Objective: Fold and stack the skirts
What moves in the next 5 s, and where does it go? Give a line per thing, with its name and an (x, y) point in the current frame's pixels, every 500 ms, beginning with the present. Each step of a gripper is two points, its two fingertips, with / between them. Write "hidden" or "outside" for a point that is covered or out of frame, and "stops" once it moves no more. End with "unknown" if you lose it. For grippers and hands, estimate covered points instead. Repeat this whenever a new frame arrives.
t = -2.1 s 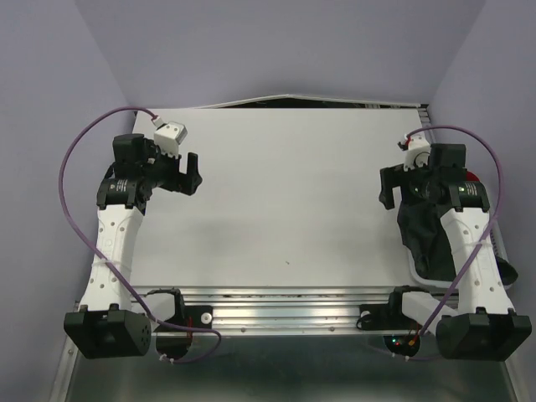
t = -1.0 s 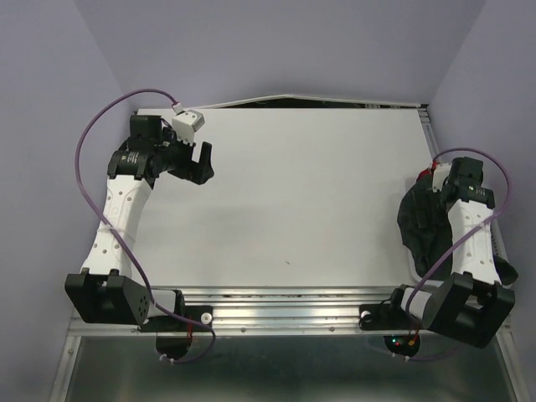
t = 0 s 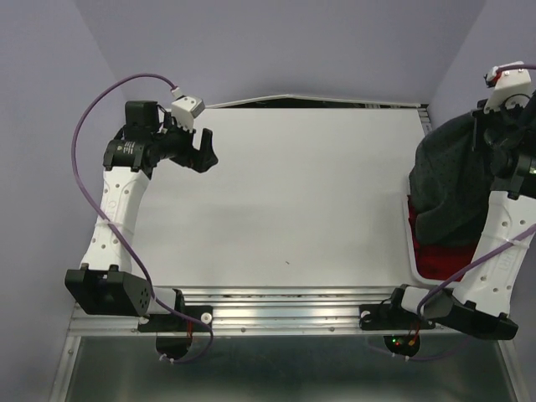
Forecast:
dark grey dotted skirt: (455, 178) (375, 177) (299, 211) (302, 216) (303, 219) (298, 213) (281, 198) (269, 106) (261, 182) stops
robot's left gripper: (195, 147)/(218, 160) (170, 126)/(194, 132) (178, 147)/(201, 157) (228, 206)/(243, 218) (244, 224)/(254, 229) (241, 205)/(241, 205) (230, 175)/(230, 175) (209, 103)/(209, 103) (212, 206)/(219, 232) (218, 205)/(226, 219) (226, 221)/(233, 236)
robot's right gripper: (477, 124)/(477, 124) (436, 65)/(436, 65) (328, 189)/(328, 189) (335, 216)/(349, 210) (327, 170)/(342, 164) (302, 189)/(314, 186) (300, 162)/(300, 162) (311, 94)/(311, 94) (319, 225)/(325, 199) (302, 214)/(306, 206) (305, 226)/(309, 220)

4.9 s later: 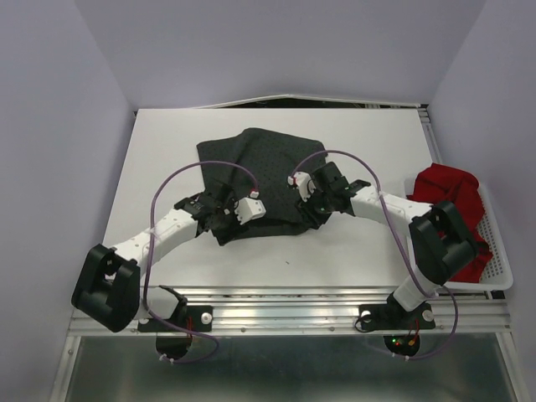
robot's left gripper: (226, 222)/(233, 238) (229, 220)/(237, 234) (232, 221)/(232, 221) (233, 202)/(233, 202) (228, 220)/(228, 220) (225, 223)/(225, 223) (222, 221)/(223, 223) (216, 213)/(222, 219) (226, 200)/(236, 213) (241, 197)/(249, 212) (252, 195)/(252, 195)
robot's right gripper: (304, 226)/(308, 220) (305, 228)/(312, 219) (312, 217)/(312, 217) (306, 206)/(306, 206) (307, 221)/(317, 209) (292, 231)/(299, 218) (303, 221)/(303, 221) (284, 182)/(284, 182) (284, 178)/(284, 178) (282, 182)/(282, 182) (290, 182)/(290, 182)

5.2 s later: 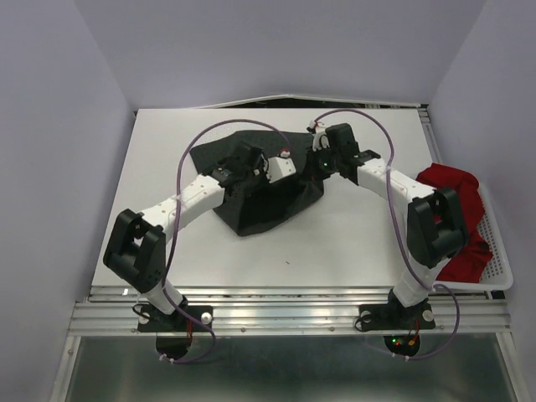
dark grey dotted skirt: (258, 178) (264, 173) (270, 169) (271, 166) (270, 152) (270, 137) (273, 150) (274, 180) (274, 207) stops
robot's left gripper: (257, 179)/(257, 179) (277, 127)/(277, 127) (276, 124)/(276, 124) (269, 123)/(269, 123) (264, 124)/(264, 124) (233, 92)/(233, 92) (212, 81)/(212, 81) (227, 151)/(227, 151) (235, 194)/(235, 194) (218, 159)/(228, 167) (217, 174)/(224, 186)
robot's right gripper: (302, 176)/(302, 176) (305, 171)/(325, 169) (298, 209)/(313, 208) (296, 211)/(307, 210) (302, 201)/(302, 201) (330, 130)/(330, 130) (352, 77)/(352, 77) (338, 148)/(338, 148) (319, 189)/(322, 183) (315, 149)/(329, 133) (336, 205)/(346, 193)

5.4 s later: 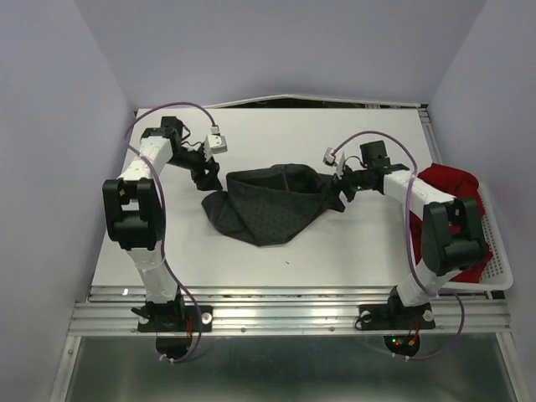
dark grey dotted skirt: (271, 203) (270, 202) (270, 184) (269, 139) (269, 152) (263, 109) (264, 102) (272, 144) (273, 177) (272, 181) (271, 181)
robot's left gripper: (220, 171)/(224, 188) (228, 169)/(230, 188) (233, 174)/(233, 174) (205, 90)/(205, 90) (202, 99)/(202, 99) (209, 58)/(209, 58) (214, 86)/(214, 86) (224, 176)/(224, 176) (202, 189)/(212, 208) (194, 134)/(210, 135) (202, 147)/(212, 145)
robot's right gripper: (322, 205)/(330, 187) (318, 186)/(319, 181) (323, 172)/(323, 172) (342, 90)/(342, 90) (341, 92)/(341, 91) (329, 62)/(329, 62) (328, 96)/(328, 96) (332, 174)/(332, 174) (352, 221)/(355, 197) (323, 184)/(333, 173) (317, 202)/(328, 193)

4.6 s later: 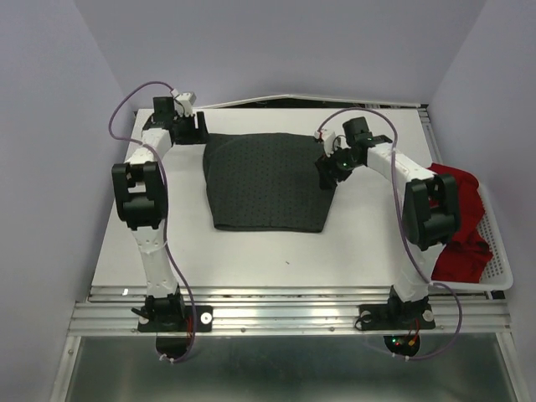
dark grey dotted skirt: (271, 181) (271, 181) (273, 183) (274, 181) (271, 173) (269, 175) (265, 189) (262, 199) (262, 210) (262, 222) (262, 222)
robot's left gripper: (195, 140)/(211, 139) (206, 144)/(211, 143) (245, 146)/(245, 146) (263, 165)/(263, 165) (190, 97)/(210, 104) (196, 145)/(214, 151) (213, 183)/(227, 188) (215, 170)/(228, 175) (239, 167)/(250, 175) (234, 156)/(247, 167) (217, 155)/(231, 165)
robot's right gripper: (320, 187)/(330, 177) (318, 202)/(328, 193) (320, 201)/(330, 193) (321, 201)/(331, 193) (321, 201)/(331, 193) (318, 204)/(327, 196) (287, 241)/(293, 235) (309, 205)/(317, 200) (306, 257)/(310, 250) (300, 172)/(308, 162) (292, 155)/(299, 142)

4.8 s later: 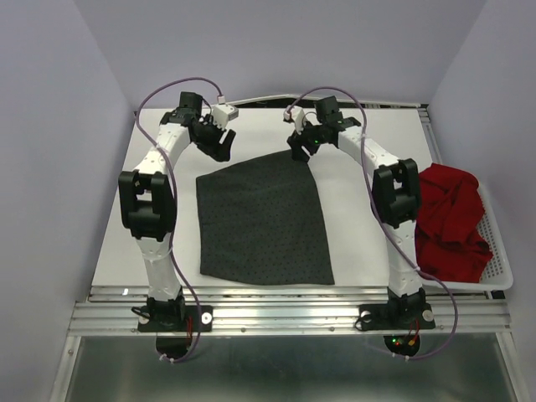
dark grey dotted skirt: (262, 222) (262, 222) (262, 222) (261, 220) (264, 199) (264, 199) (266, 220) (268, 221) (266, 219) (265, 210) (265, 210)
robot's left gripper: (217, 149)/(231, 159) (216, 165)/(229, 174) (198, 164)/(211, 173) (207, 172)/(209, 174) (212, 149)/(212, 149) (208, 155)/(208, 155) (211, 212)/(211, 214) (210, 216)/(217, 232) (214, 220)/(220, 228) (213, 199)/(220, 211) (213, 204)/(218, 217)
robot's right gripper: (293, 157)/(300, 144) (292, 150)/(298, 138) (294, 156)/(295, 154) (297, 152)/(297, 152) (306, 126)/(306, 126) (316, 130)/(316, 130) (318, 203)/(319, 200) (315, 231)/(318, 215) (302, 230)/(306, 219) (304, 222)/(306, 211) (310, 227)/(310, 223)

